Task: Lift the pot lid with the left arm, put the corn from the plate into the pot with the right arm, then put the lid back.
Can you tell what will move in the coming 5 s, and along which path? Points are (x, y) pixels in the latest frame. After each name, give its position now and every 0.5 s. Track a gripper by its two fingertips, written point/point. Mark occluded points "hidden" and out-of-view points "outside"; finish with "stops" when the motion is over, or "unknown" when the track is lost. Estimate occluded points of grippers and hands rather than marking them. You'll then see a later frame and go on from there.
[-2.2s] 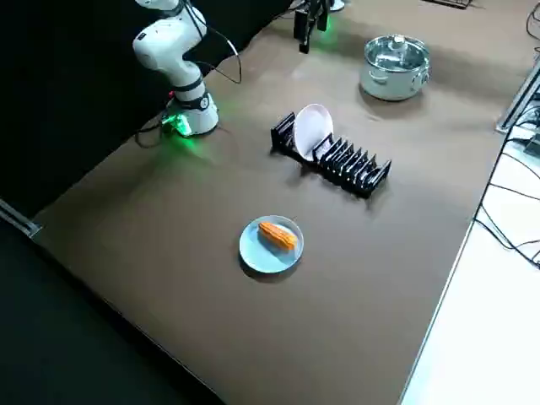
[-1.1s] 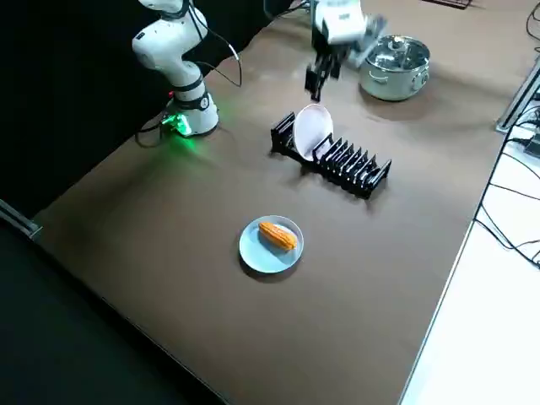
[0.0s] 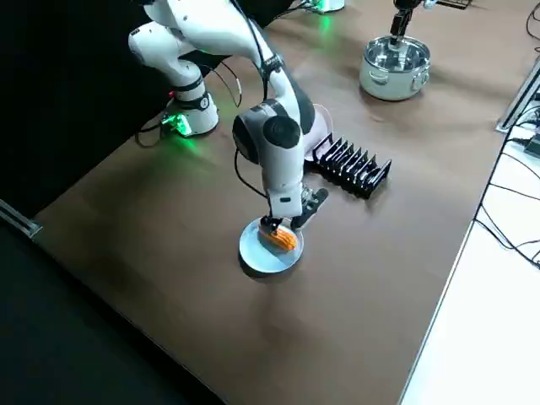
orange corn cob: (278, 235) (278, 235) (276, 237) (291, 203) (319, 147) (342, 100) (362, 62) (381, 27) (389, 44) (395, 59) (394, 61)
glass pot lid: (397, 53) (397, 53) (398, 53) hidden hidden hidden hidden (460, 1) stops
left gripper: (269, 233)/(288, 213) (265, 239)/(285, 223) (268, 244)/(282, 230) (286, 211)/(296, 199) (313, 154)/(321, 142) (337, 105)/(344, 95) (357, 67)/(364, 57) (376, 32)/(383, 23) (384, 49)/(390, 40) (391, 62)/(396, 54) (390, 65)/(396, 56)

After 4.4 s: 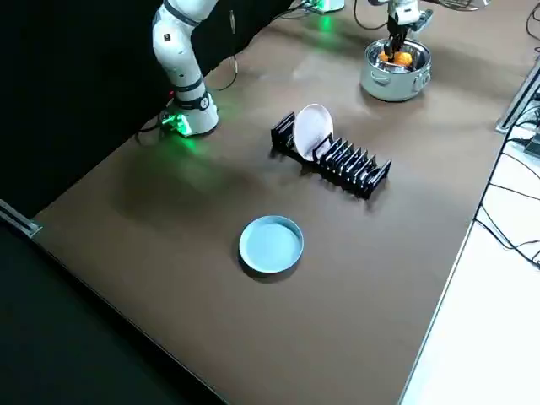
glass pot lid: (460, 1) (458, 1) (457, 1) (454, 2) (446, 3) (433, 14) (420, 26) (409, 39) (398, 52) stops
left gripper: (391, 62)/(397, 53) (390, 64)/(396, 56) (389, 66)/(395, 58) (389, 66)/(395, 58) (391, 55)/(398, 46) (394, 47)/(404, 36) (387, 40)/(399, 27) (363, 35)/(376, 20) (338, 30)/(354, 13) (328, 39)/(346, 21) (318, 47)/(338, 29)
right gripper: outside outside outside outside outside outside (418, 20)/(423, 13) (407, 33)/(412, 25) (397, 46)/(401, 38) stops

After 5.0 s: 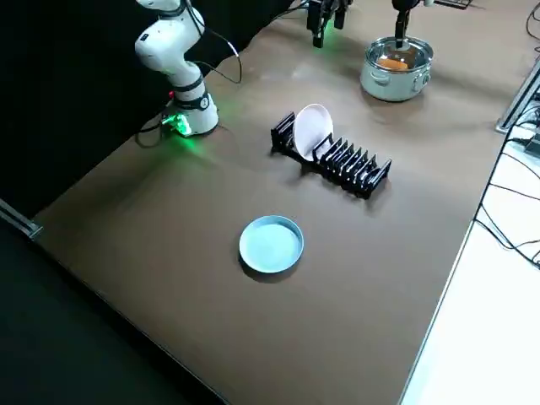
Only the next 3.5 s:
left gripper: (318, 47)/(338, 29) (315, 47)/(335, 29) (311, 47)/(332, 29) (315, 46)/(336, 27) (324, 45)/(346, 23) (318, 50)/(341, 28) (303, 61)/(326, 38) (287, 72)/(311, 47)

